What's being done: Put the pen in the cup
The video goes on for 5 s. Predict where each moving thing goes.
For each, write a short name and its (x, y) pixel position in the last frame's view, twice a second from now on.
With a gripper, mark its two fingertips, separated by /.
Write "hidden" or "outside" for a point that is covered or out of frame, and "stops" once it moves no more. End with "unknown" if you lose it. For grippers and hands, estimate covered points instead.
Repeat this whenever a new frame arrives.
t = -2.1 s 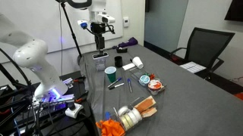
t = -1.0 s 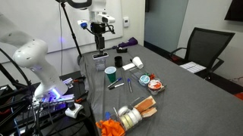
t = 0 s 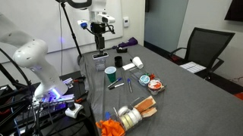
gripper: (102, 54)/(98, 50) (102, 54)/(98, 50) (101, 54)/(99, 49) (106, 55)/(107, 49) (116, 58)/(121, 51) (123, 60)/(130, 54) (123, 60)/(131, 54) (124, 66)/(133, 61) (125, 73)/(134, 71) (125, 78)/(134, 76) (126, 82)/(135, 79)

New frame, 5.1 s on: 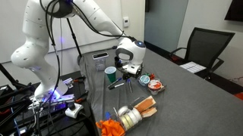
gripper: (126, 82)/(135, 79) (126, 83)/(135, 80) (126, 81)/(136, 78) (125, 81)/(135, 78) (125, 81)/(134, 79) (125, 81)/(134, 79) (128, 81)/(131, 80) (127, 83)/(131, 82) (128, 82)/(130, 82) (127, 82)/(129, 82) (126, 81)/(128, 80)

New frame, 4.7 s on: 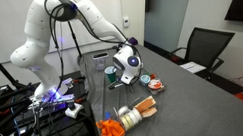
gripper: (127, 82)/(129, 81) (125, 79)/(127, 78) (121, 73)/(123, 73) (117, 67)/(119, 66) (109, 62)/(111, 61) (103, 58)/(105, 57) (103, 58)/(105, 58) (104, 60)/(106, 59) (105, 62)/(108, 61) (104, 64)/(111, 60) (106, 65)/(114, 61)

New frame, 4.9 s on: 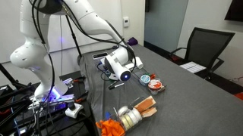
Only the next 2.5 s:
gripper: (105, 65)/(114, 60) (107, 68)/(115, 63) (107, 67)/(115, 62) (105, 64)/(112, 58) (109, 68)/(117, 63) (112, 74)/(120, 68)

